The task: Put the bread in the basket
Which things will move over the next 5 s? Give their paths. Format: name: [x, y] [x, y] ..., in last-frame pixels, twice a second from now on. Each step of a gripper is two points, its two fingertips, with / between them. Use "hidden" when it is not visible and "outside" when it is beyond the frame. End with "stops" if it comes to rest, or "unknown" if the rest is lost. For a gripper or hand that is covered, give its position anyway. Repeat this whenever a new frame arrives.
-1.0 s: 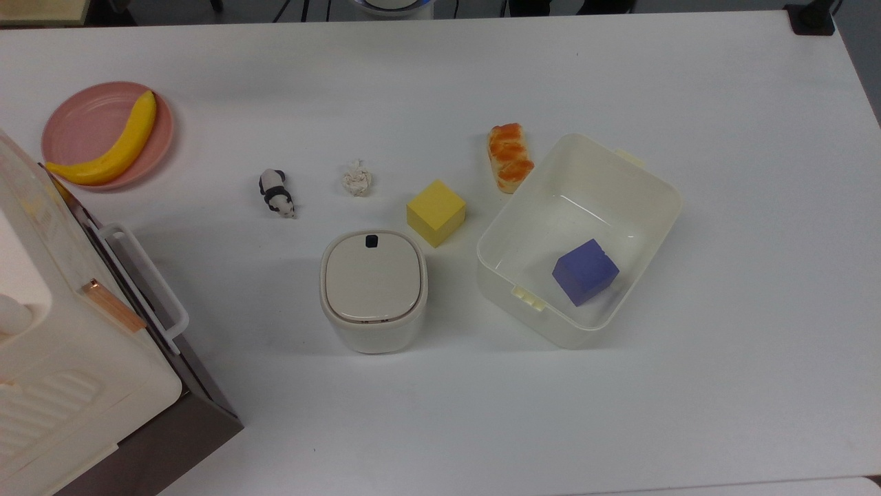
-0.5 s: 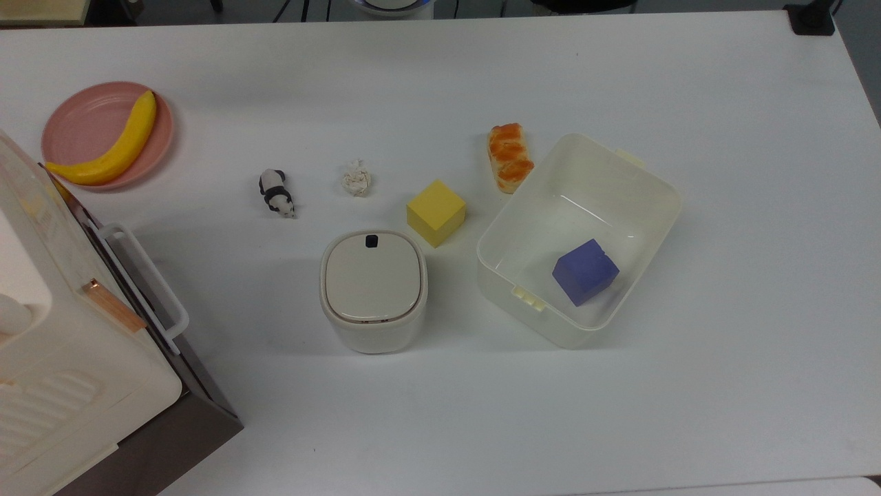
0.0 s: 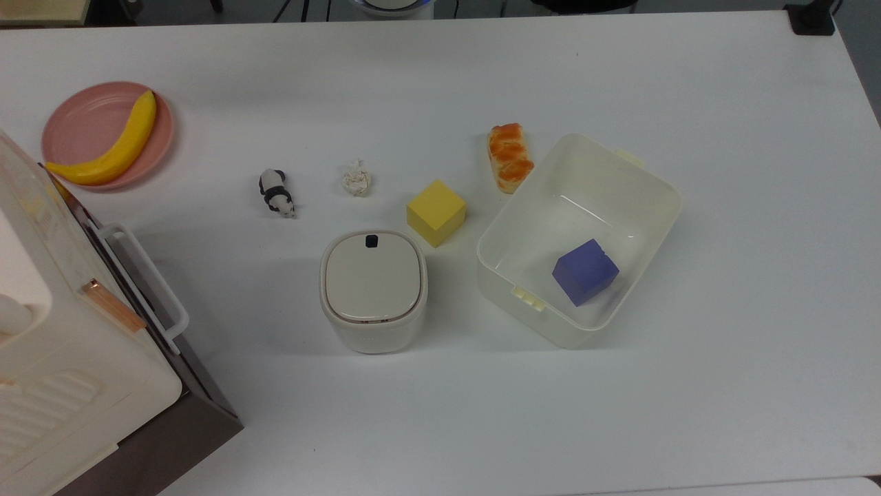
golden bread roll: [509, 157] [509, 157] [509, 157] [509, 157] [509, 157] [509, 157] [512, 157] [518, 152] [519, 131] [536, 122] [553, 176]
gripper: outside/[135, 18] outside/[135, 17] [94, 10]/[164, 31] [152, 55]/[224, 67] [340, 69]/[408, 58] [456, 129]/[516, 118] [496, 152]/[549, 141] [507, 171]/[539, 163] [510, 137]/[518, 134] [524, 123]/[535, 121] [554, 166]/[585, 175]

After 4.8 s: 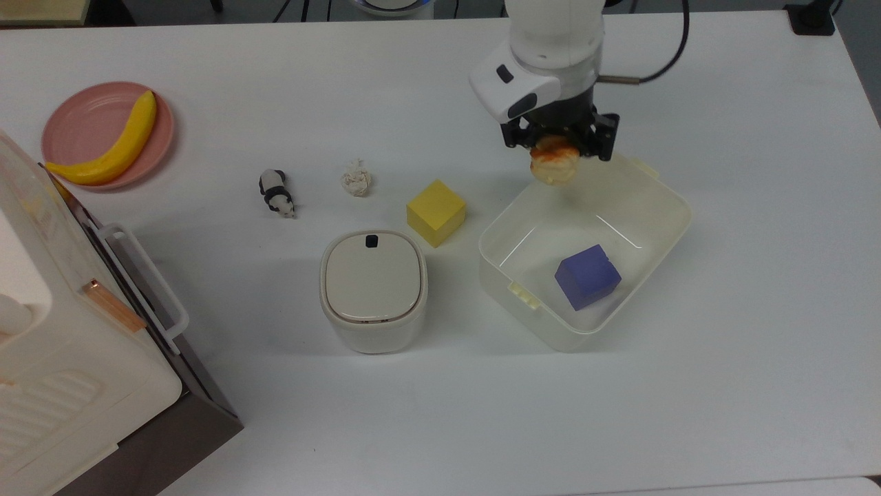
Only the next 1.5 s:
golden bread roll: [555, 149] [552, 226] [571, 227] [564, 226]
gripper: [554, 158]/[572, 161] [543, 166]/[602, 189] [523, 138]/[589, 149] [393, 129]/[461, 136]

